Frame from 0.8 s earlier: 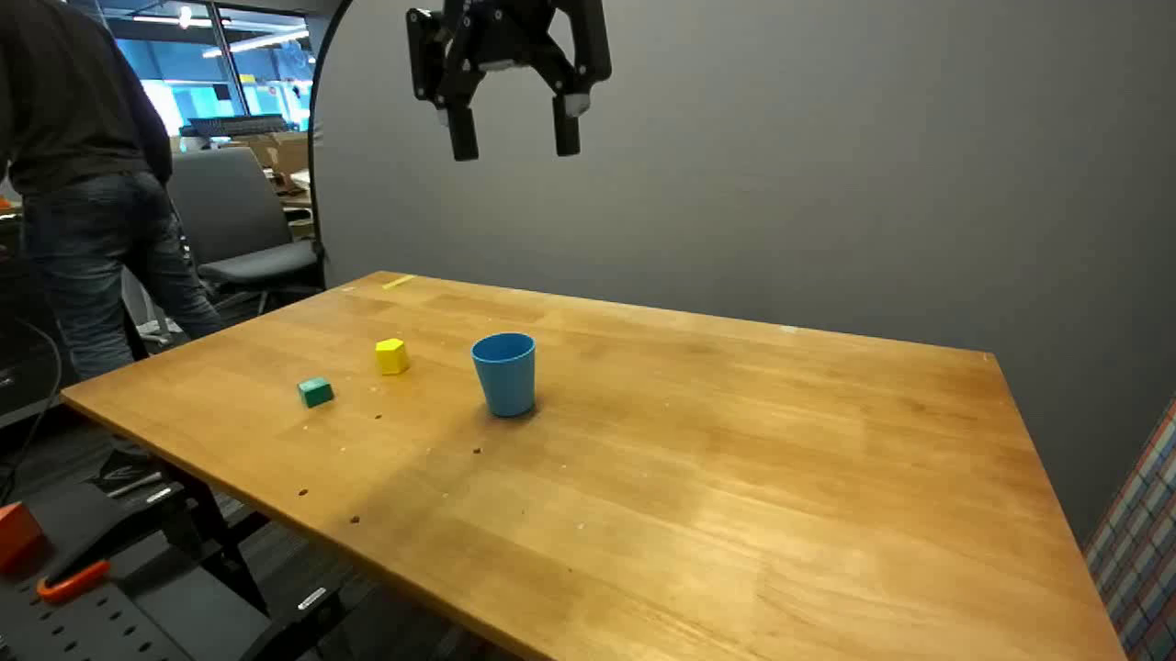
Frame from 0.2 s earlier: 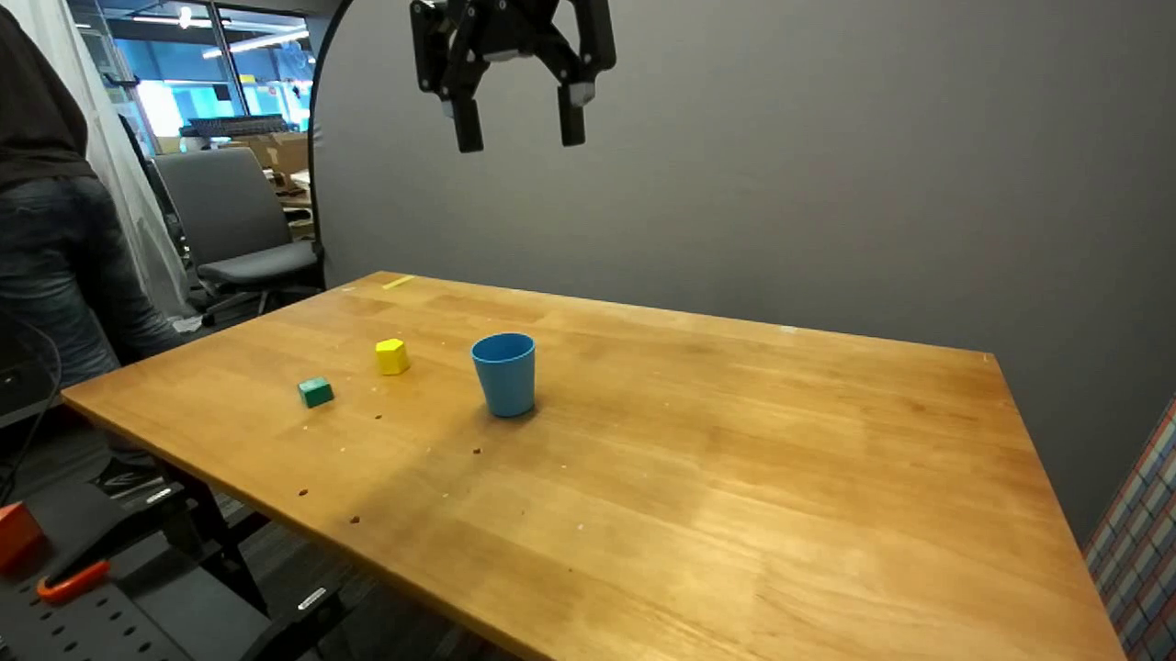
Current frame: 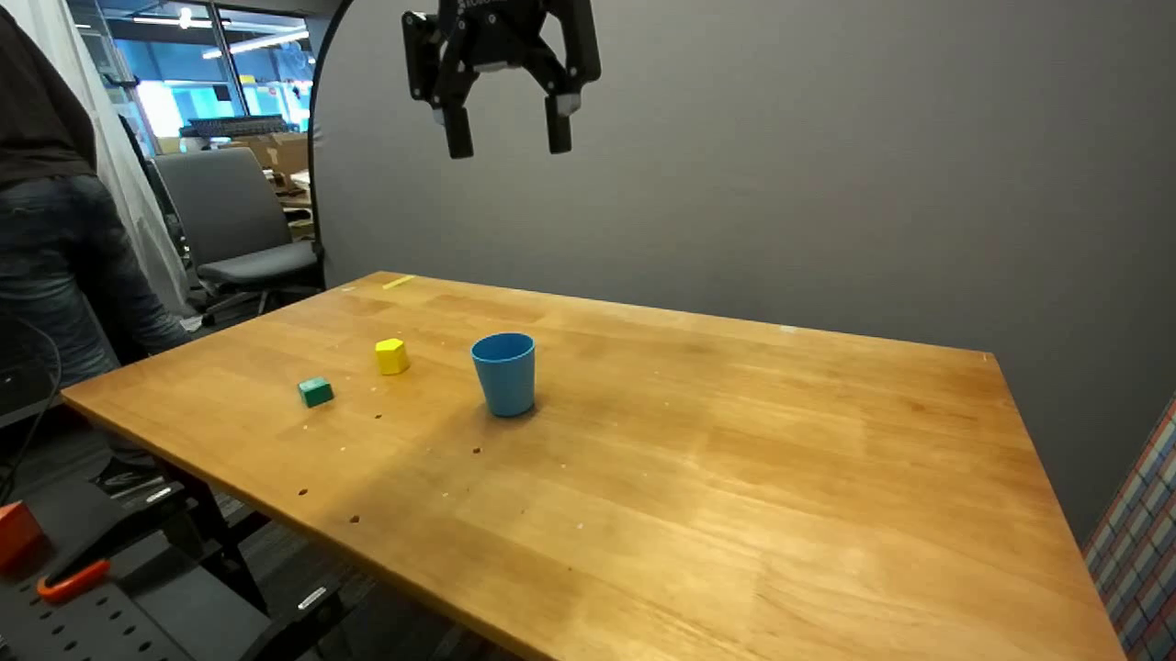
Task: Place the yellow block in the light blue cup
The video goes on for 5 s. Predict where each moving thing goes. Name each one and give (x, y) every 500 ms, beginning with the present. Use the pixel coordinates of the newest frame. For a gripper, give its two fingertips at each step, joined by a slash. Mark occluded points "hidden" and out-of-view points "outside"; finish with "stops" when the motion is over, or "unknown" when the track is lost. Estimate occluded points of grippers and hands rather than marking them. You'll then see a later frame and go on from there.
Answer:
yellow hexagonal block: (391, 356) (391, 356) (391, 356) (391, 356) (391, 356) (391, 356) (403, 353) (466, 311) (522, 273) (511, 300) (511, 335)
gripper: (558, 152)/(466, 160) (442, 199)/(369, 203) (387, 256)/(317, 252) (398, 301)/(334, 304) (411, 328)/(350, 340) (419, 342)/(362, 360) (411, 355)/(380, 364) (468, 324)/(446, 331) (568, 256)/(545, 264) (525, 311)/(504, 315) (510, 327)/(489, 328)

